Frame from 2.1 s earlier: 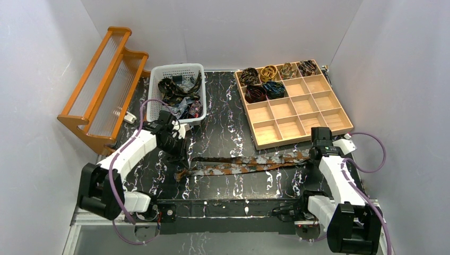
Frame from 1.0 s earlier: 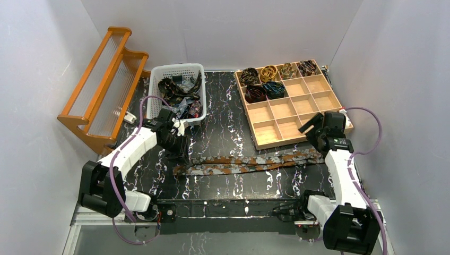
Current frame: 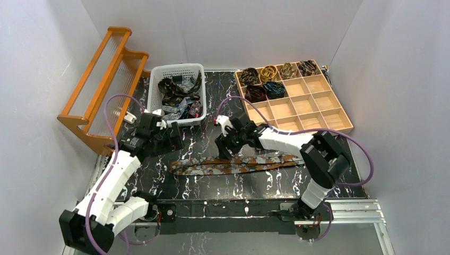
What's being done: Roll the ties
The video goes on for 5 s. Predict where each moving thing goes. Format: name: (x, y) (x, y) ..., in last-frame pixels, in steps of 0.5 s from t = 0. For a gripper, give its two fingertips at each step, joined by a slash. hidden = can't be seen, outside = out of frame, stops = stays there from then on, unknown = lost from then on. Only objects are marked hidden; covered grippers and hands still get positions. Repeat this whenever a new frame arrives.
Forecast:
robot's left gripper: (166, 151)/(184, 146) (169, 155)/(185, 148) (169, 156)/(185, 148) (166, 163)/(181, 152) (164, 165)/(179, 153) (153, 160)/(168, 147) (150, 161)/(166, 149) (149, 161)/(165, 148) (152, 162)/(167, 149) (161, 167)/(175, 153) (167, 170)/(181, 158)
robot's right gripper: (219, 158)/(227, 149) (223, 161)/(224, 158) (219, 161)/(220, 160) (227, 172)/(228, 170) (219, 172)/(225, 162) (198, 170)/(203, 161) (201, 168)/(205, 162) (203, 166)/(203, 165) (198, 172)/(199, 170) (202, 162)/(210, 153) (241, 145)/(260, 145)

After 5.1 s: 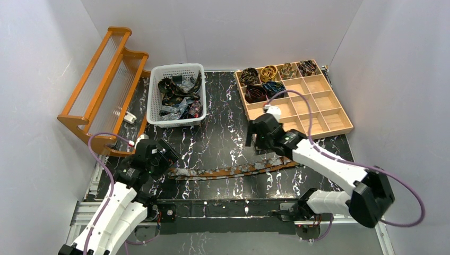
orange and grey floral tie: (250, 169) (250, 169) (252, 168) (256, 165) stops
robot's left gripper: (167, 169)/(181, 157) (166, 165)/(180, 154) (167, 162)/(181, 151) (164, 166)/(178, 153) (171, 174)/(183, 161) (175, 176)/(185, 165) (174, 175)/(184, 165) (173, 177)/(182, 165) (174, 176)/(183, 166) (175, 173)/(183, 164) (177, 172)/(184, 166)
robot's right gripper: (247, 140)/(267, 142) (292, 141)/(309, 154) (298, 147)/(304, 153) (302, 152)/(303, 154) (308, 149)/(310, 152) (255, 136)/(266, 137) (211, 173)/(215, 156) (199, 180)/(199, 167) (200, 174)/(200, 168) (199, 172)/(206, 154) (199, 154)/(211, 147)

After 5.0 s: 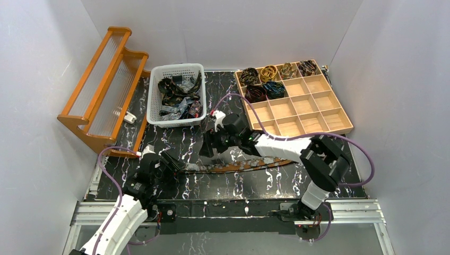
robot's right gripper: (199, 153)/(211, 147) (190, 165)/(197, 161) (188, 170)/(192, 169) (186, 167)/(196, 158) (190, 172)/(197, 157) (197, 168)/(201, 159) (200, 167)/(204, 158) (206, 168)/(210, 159) (211, 160)/(222, 149) (282, 142)/(298, 152) (296, 138)/(308, 150)

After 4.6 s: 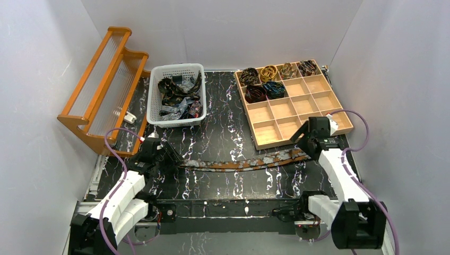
robot's left gripper: (175, 165)/(183, 160) (175, 165)/(183, 159) (175, 165)/(183, 160) (175, 165)/(183, 160) (175, 166)/(185, 159) (176, 165)/(186, 159) (181, 167)/(187, 163) (185, 165)/(188, 163) (188, 162)/(188, 162) stops
robot's right gripper: (292, 140)/(306, 152) (296, 135)/(308, 148) (306, 137)/(311, 144) (308, 150)/(308, 150) (309, 147)/(309, 147) (309, 139)/(310, 140) (251, 133)/(257, 134) (211, 155)/(217, 152) (201, 167)/(207, 160) (199, 156)/(208, 149) (197, 161)/(200, 159)

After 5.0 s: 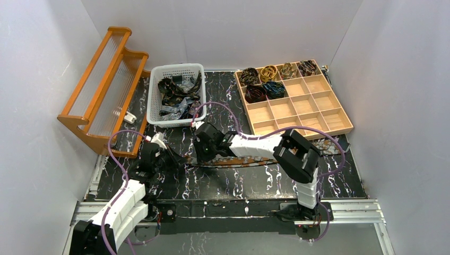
robot's left gripper: (187, 161)/(187, 161) (181, 163)/(187, 160) (182, 163)/(186, 161) (185, 159)/(185, 159) (184, 157)/(184, 157) (185, 154)/(185, 154) (190, 150)/(190, 150) (194, 151)/(194, 151) (200, 154)/(200, 154) (208, 160)/(208, 160) (211, 155)/(212, 155)
robot's right gripper: (197, 161)/(200, 160) (198, 162)/(199, 161) (198, 162)/(199, 161) (197, 162)/(200, 161) (201, 159)/(202, 159) (203, 162)/(203, 162) (202, 161)/(202, 161) (201, 161)/(202, 161) (216, 149)/(219, 150) (222, 146)/(227, 148) (220, 148)/(225, 150)

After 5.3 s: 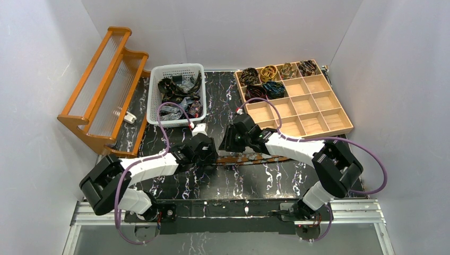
orange and grey floral tie: (269, 157) (269, 157) (269, 157) (269, 157) (265, 158) (262, 158) stops
robot's left gripper: (210, 157)/(217, 156) (195, 147)/(207, 145) (175, 157)/(186, 150) (174, 159)/(185, 153) (173, 163)/(185, 157) (166, 166)/(177, 159) (168, 164)/(179, 156) (169, 164)/(180, 156) (169, 164)/(180, 156) (171, 165)/(182, 158) (176, 168)/(186, 160)
robot's right gripper: (219, 148)/(227, 149) (214, 146)/(227, 146) (203, 163)/(209, 148) (201, 167)/(203, 152) (197, 168)/(197, 161) (186, 174)/(187, 160) (185, 155)/(199, 142) (194, 164)/(203, 164) (195, 161)/(202, 163) (198, 161)/(199, 161) (201, 163)/(202, 163)

